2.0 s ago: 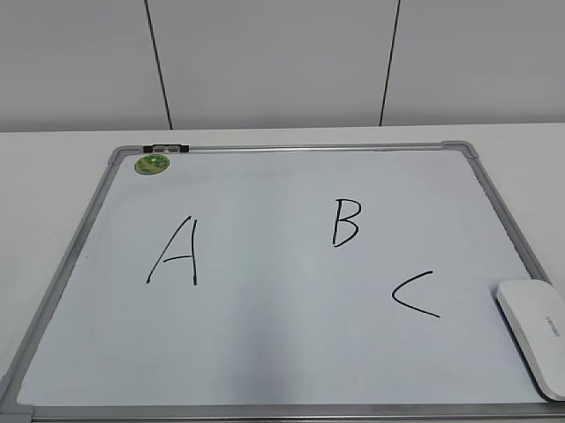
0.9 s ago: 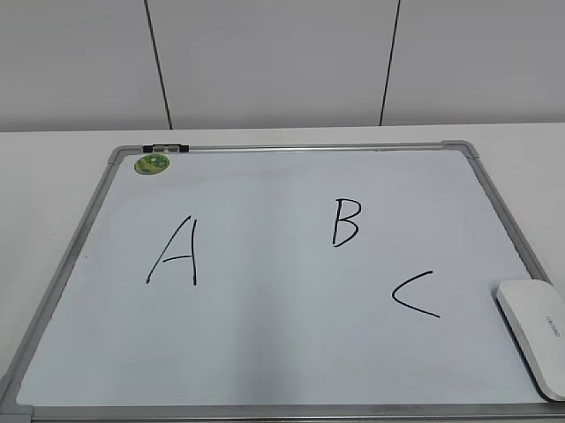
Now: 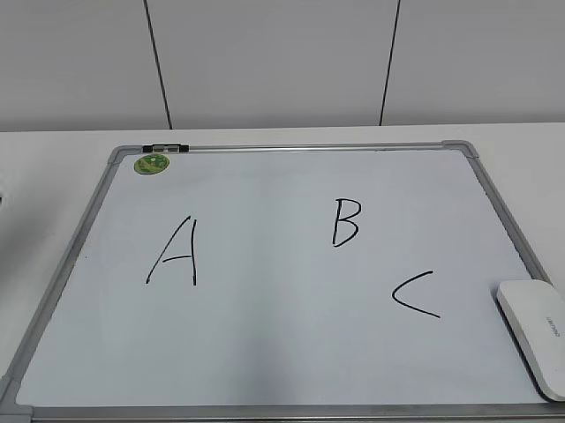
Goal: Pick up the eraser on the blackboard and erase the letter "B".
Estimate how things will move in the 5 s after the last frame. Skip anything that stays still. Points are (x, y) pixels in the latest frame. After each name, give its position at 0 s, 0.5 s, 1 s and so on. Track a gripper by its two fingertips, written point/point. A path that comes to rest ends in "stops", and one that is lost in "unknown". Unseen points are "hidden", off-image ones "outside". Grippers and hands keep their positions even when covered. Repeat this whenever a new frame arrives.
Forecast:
robot's left gripper: outside/(31, 184) (46, 223)/(83, 221) (67, 232)/(99, 230) (76, 225)/(103, 223) (86, 228)/(108, 227) (93, 235)/(108, 234) (104, 236)/(105, 236) stops
robot's right gripper: outside outside outside outside outside outside outside outside outside (536, 336)/outside (521, 343)/outside

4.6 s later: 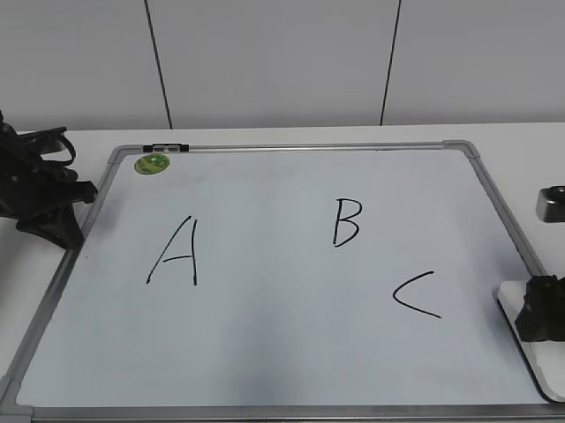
white eraser: (540, 339) (539, 332) (517, 289) (461, 205) (400, 194) (381, 211) (334, 226) (300, 237) (368, 211) (453, 163) (528, 145)
robot's right gripper: (528, 335)/outside (525, 339)/outside (519, 299)/(563, 292) (427, 197)/(465, 185) (375, 197)/(406, 184) (366, 213)/(395, 199) (308, 237)/(333, 218) (279, 246)/(305, 223) (359, 213)/(389, 198) (432, 182)/(465, 166) (510, 133)/(553, 123)

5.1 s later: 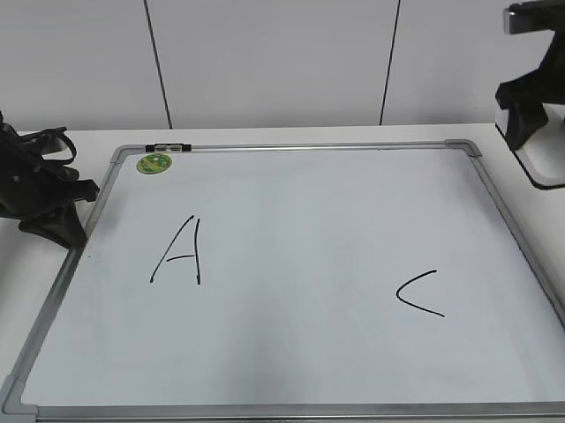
white eraser: (539, 144) (521, 202) (507, 234) (500, 230) stops
robot's left gripper: (106, 236)/(109, 235) (106, 236)/(109, 235) (106, 236)/(109, 236) (106, 236)/(109, 236) (103, 236)/(112, 235) (71, 173)/(98, 170) outside/(30, 69) outside outside outside outside
robot's right gripper: (514, 144)/(558, 136) (499, 217)/(541, 211) (483, 231)/(523, 227) (476, 225)/(519, 222) (475, 205)/(521, 202) (508, 149)/(559, 145) outside outside outside outside outside

